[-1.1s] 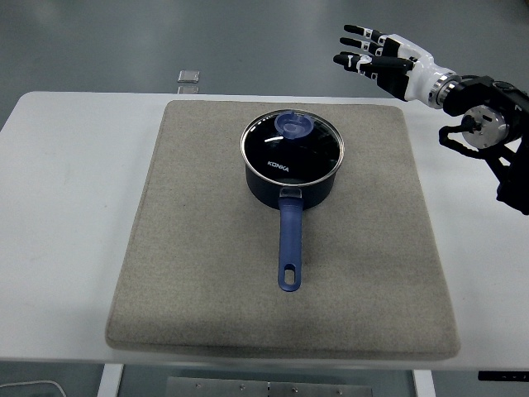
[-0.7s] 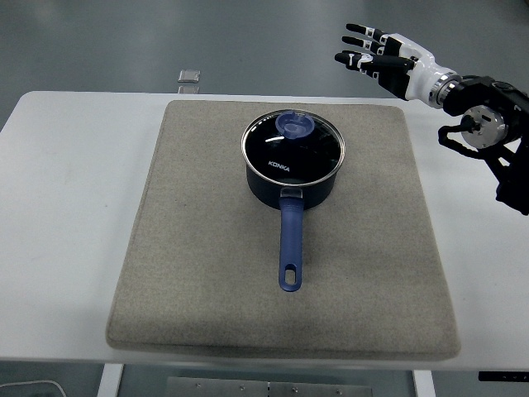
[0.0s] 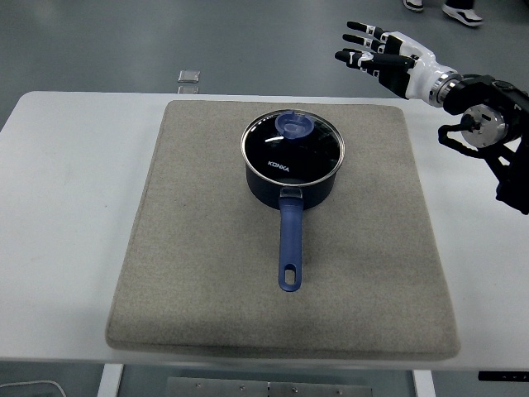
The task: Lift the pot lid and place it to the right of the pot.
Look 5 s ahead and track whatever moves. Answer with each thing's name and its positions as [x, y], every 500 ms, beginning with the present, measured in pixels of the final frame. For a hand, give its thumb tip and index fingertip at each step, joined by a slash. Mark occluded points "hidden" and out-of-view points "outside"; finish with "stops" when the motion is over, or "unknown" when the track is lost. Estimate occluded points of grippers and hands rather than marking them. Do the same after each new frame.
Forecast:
white and black robot hand: [336, 55]/[348, 24] [315, 50]/[327, 17] [315, 56]/[326, 20] [303, 92]/[295, 44] [310, 124]/[279, 76] [311, 136]/[270, 96] [307, 143]/[265, 107] [309, 145]/[268, 115] [308, 144]/[271, 119] stops

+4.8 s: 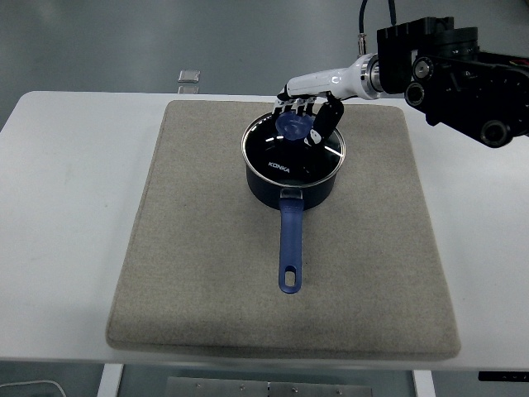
glass lid with blue knob: [293, 148] [295, 147] [311, 129] [347, 121] [383, 123] [396, 132] [392, 146] [383, 156] stops
white and black robot hand: [307, 142]/[274, 118] [308, 140]/[275, 117] [323, 121]/[291, 100] [361, 113]/[331, 92] [394, 117]/[370, 94] [405, 128]/[385, 104] [399, 143]/[382, 119] [389, 153]/[370, 124] [385, 146]/[364, 104] [360, 99]/[351, 46] [333, 58]/[341, 17]

